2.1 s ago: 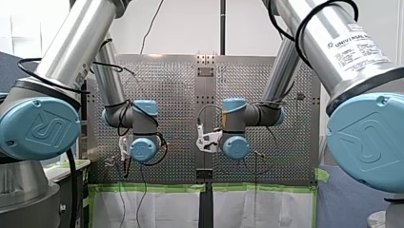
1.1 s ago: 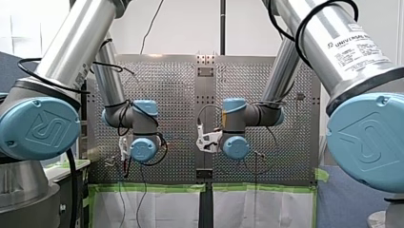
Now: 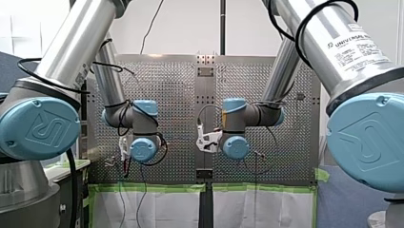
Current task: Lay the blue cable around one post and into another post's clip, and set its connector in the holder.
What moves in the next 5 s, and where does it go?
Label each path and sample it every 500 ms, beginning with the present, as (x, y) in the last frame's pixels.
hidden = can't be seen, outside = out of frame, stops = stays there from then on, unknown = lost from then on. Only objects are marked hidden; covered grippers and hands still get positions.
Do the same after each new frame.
blue cable: (155, 154) (154, 155) (153, 157) (150, 161) (148, 160) (150, 153) (147, 143) (144, 133) (140, 124) (133, 116) (128, 109)
robot's left gripper: (159, 139) (159, 139) (159, 139) (151, 147) (153, 144) (158, 133) (160, 116) (155, 102) (146, 91) (136, 84) (124, 75)
robot's right gripper: (219, 135) (219, 135) (219, 135) (217, 152) (217, 153) (213, 135) (214, 118) (214, 91) (213, 77) (208, 67) (204, 64)

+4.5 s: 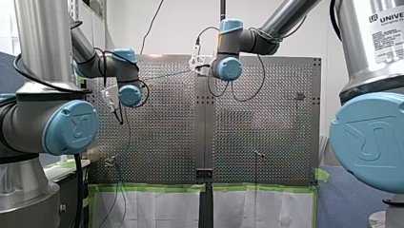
blue cable: (133, 116) (128, 109) (125, 104) (121, 98) (119, 96) (117, 95) (116, 95) (115, 96) (115, 99) (115, 102) (116, 105)
robot's left gripper: (136, 84) (124, 75) (122, 65) (119, 57) (113, 49) (106, 46) (107, 46) (115, 54) (114, 57) (114, 65) (117, 73)
robot's right gripper: (208, 67) (204, 64) (200, 61) (197, 54) (196, 48) (193, 49) (192, 53) (196, 58) (198, 59) (199, 63) (200, 66)

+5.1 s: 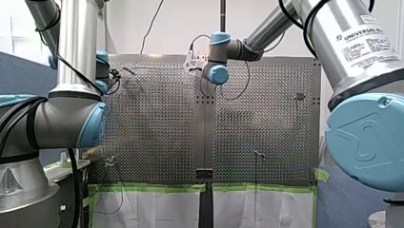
blue cable: (116, 106) (118, 108) (121, 112) (124, 113) (128, 114) (132, 115) (139, 116) (146, 118) (151, 119) (155, 118) (159, 117)
robot's left gripper: (117, 74) (118, 76) (122, 81) (123, 81) (124, 81) stops
robot's right gripper: (200, 67) (202, 80) (205, 99) (209, 109) (219, 117) (232, 125) (247, 145) (265, 171) (281, 188) (285, 188) (290, 180)

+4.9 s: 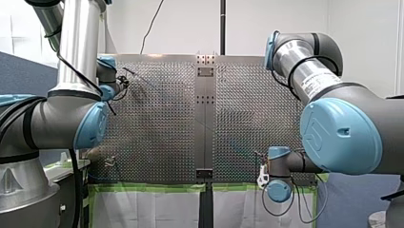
blue cable: (158, 117) (162, 117) (166, 118) (164, 122) (163, 127) stops
robot's right gripper: (288, 181) (299, 186) (310, 186) (314, 182) (292, 166) (286, 166) stops

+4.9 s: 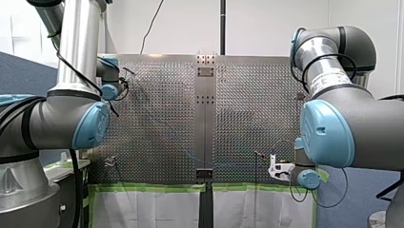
robot's left gripper: (124, 83) (123, 87) (122, 87) (122, 86) (122, 88) (115, 97) (113, 102) (111, 111) (112, 119) (111, 124) (110, 117)

